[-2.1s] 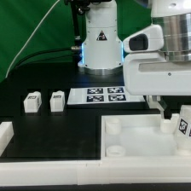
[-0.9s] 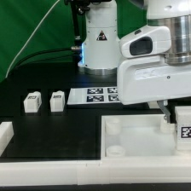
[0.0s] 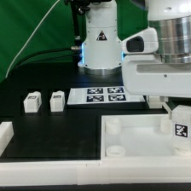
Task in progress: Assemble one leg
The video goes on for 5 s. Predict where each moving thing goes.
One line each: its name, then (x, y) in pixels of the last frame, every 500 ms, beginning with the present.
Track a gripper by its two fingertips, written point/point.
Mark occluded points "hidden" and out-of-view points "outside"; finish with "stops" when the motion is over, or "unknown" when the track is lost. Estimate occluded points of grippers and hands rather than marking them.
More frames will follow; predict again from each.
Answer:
gripper: (181, 119)/outside outside (189, 115)/outside (183, 115)/outside (171, 120)/outside (172, 123)/outside (178, 122)/outside (177, 122)/outside (175, 120)/outside (182, 118)/outside (188, 117)/outside

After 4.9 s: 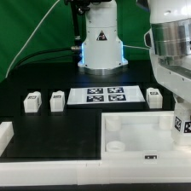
gripper: (188, 117)/outside (182, 115)/outside (175, 117)/outside (170, 118)/outside (172, 119)/outside (176, 119)/outside (176, 119)/outside (183, 116)/outside (186, 115)/outside (181, 112)/outside (170, 113)/outside

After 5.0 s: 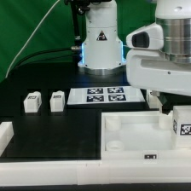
gripper: (170, 113)/outside (166, 118)/outside (167, 119)/outside (175, 118)/outside (176, 116)/outside (182, 115)/outside (186, 115)/outside (179, 111)/outside (163, 114)/outside (161, 120)/outside (167, 119)/outside

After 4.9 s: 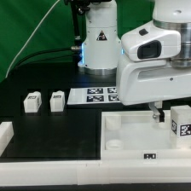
gripper: (162, 120)/outside (172, 119)/(189, 117) (176, 116)/outside (181, 114)/outside (181, 113)/outside (172, 111)/outside (163, 115)/outside (162, 121)/outside (164, 122)/outside (171, 120)/(186, 116) (173, 118)/outside

